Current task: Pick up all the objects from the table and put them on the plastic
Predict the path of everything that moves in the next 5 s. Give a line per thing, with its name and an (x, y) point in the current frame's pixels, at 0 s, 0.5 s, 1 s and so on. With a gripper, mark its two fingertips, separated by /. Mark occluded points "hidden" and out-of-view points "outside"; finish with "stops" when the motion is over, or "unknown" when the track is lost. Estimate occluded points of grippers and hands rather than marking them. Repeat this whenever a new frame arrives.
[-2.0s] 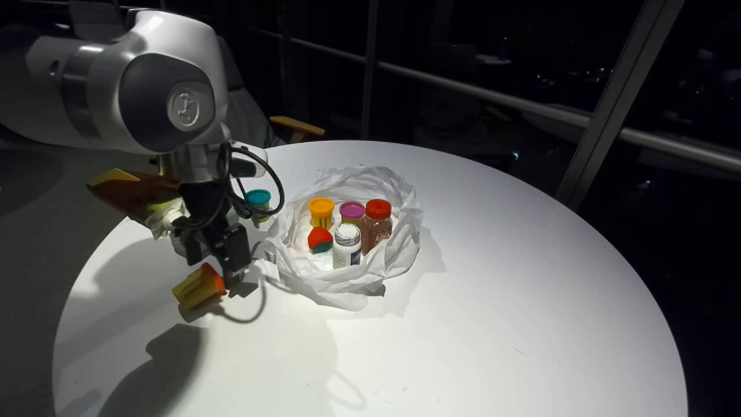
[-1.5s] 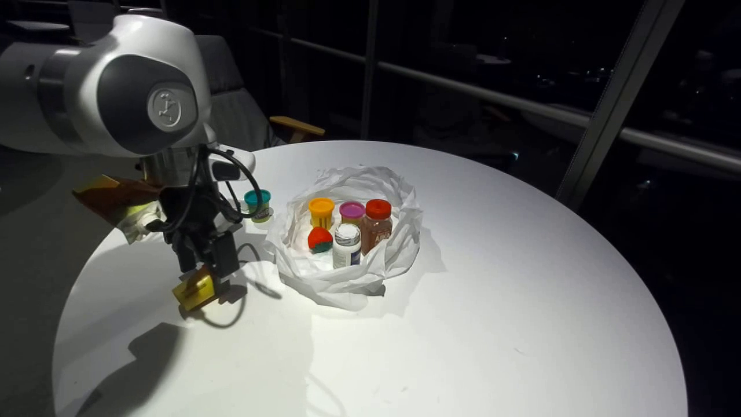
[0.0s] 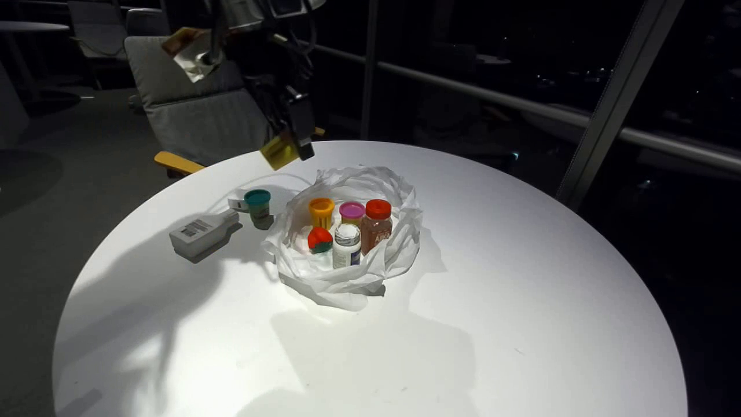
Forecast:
yellow tub with orange-red lid: (282, 148) (307, 191) (320, 212) (327, 222) (335, 232) stops
tub with teal lid: (258, 204) (258, 204) (258, 204) (258, 204) (258, 204) (258, 204) (258, 204) (258, 204) (258, 206) (262, 178) (300, 159)
gripper: (307, 157)/(293, 147) (337, 198)/(325, 185) (347, 212)/(334, 200) (365, 200)/(346, 187) (324, 157)/(299, 146) (251, 171)/(224, 157) (268, 193)/(241, 181) (271, 201)/(244, 188) (272, 210)/(254, 201) (263, 185)/(248, 178) (316, 147)/(302, 141)

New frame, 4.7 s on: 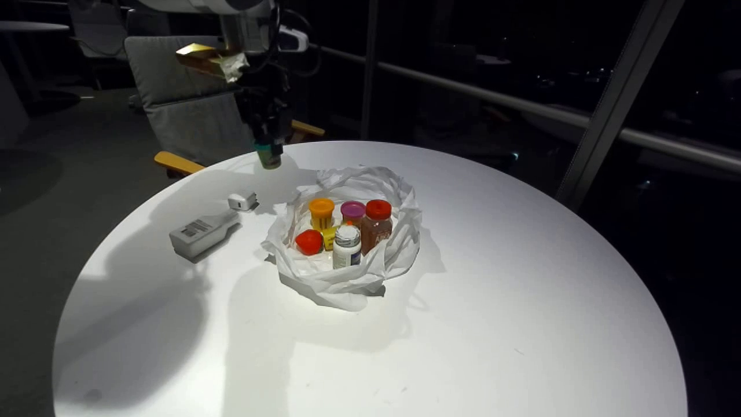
tub with teal lid: (269, 154) (328, 163) (337, 172) (342, 181) (342, 191) (342, 198) stops
white bottle with barcode: (204, 234) (204, 234) (204, 234) (204, 234) (204, 234) (204, 234) (204, 234) (204, 234) (204, 234) (221, 203) (272, 178)
gripper: (278, 154)/(263, 148) (341, 162)/(326, 155) (355, 188)/(340, 179) (352, 182)/(338, 174) (360, 178)/(340, 167) (350, 170)/(327, 157) (278, 198)/(253, 185) (244, 221)/(214, 213) (237, 228)/(217, 223) (244, 211)/(232, 208) (304, 151)/(294, 148)

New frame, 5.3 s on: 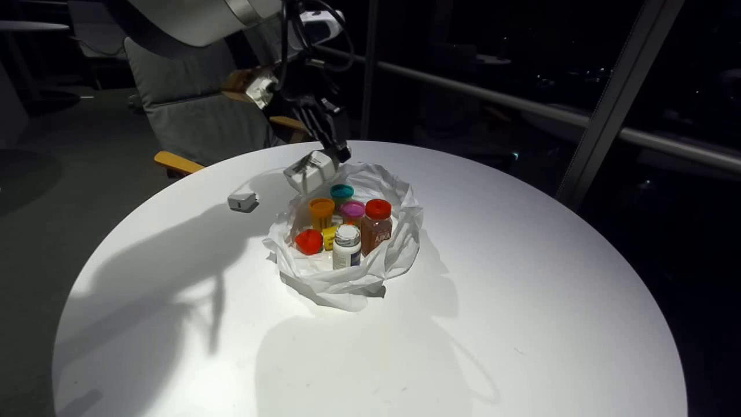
white bottle with barcode: (314, 170) (338, 197) (336, 209) (333, 219) stops
small white charger block: (242, 200) (242, 200) (242, 200) (242, 200) (242, 200) (242, 200) (242, 200) (245, 199) (262, 173) (283, 141) (348, 166)
gripper: (347, 159)/(337, 156) (366, 186)/(357, 182) (371, 183)/(356, 178) (298, 131)/(277, 128) (259, 167)/(229, 165) (258, 184)/(220, 185) (255, 195)/(215, 197) (267, 200)/(232, 202) (265, 198)/(244, 199) (295, 144)/(276, 147) (365, 168)/(346, 170)

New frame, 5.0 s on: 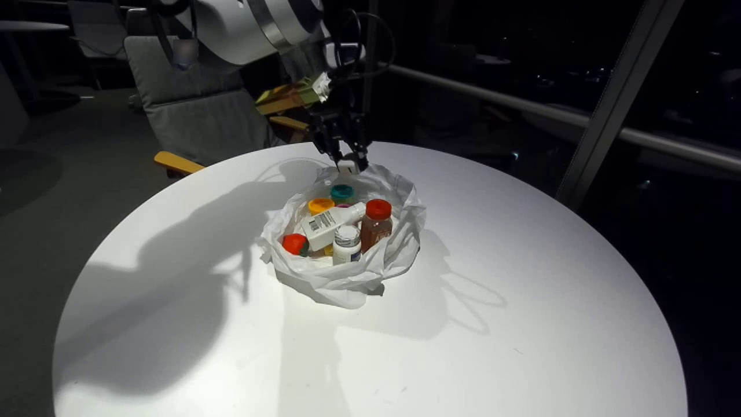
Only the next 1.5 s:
gripper: (365, 168)/(346, 170) (388, 166)/(355, 167) (358, 76)/(322, 85) (282, 39)/(249, 59)

